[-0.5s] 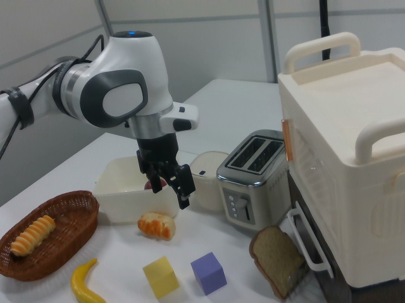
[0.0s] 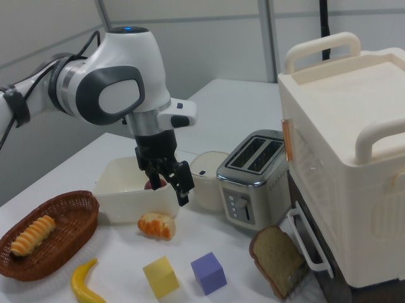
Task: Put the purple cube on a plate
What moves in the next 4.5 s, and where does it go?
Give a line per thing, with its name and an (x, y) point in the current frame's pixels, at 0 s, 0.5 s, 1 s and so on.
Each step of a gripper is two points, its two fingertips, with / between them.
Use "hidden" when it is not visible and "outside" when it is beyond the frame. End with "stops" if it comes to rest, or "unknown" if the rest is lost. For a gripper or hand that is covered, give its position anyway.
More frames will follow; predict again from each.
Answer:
gripper: (183, 203)/(159, 189) (188, 210)/(164, 196) (210, 252)/(191, 232) (227, 279)/(210, 258) (222, 273)/(207, 253) (217, 276)/(207, 263) (216, 280)/(204, 268) outside outside outside

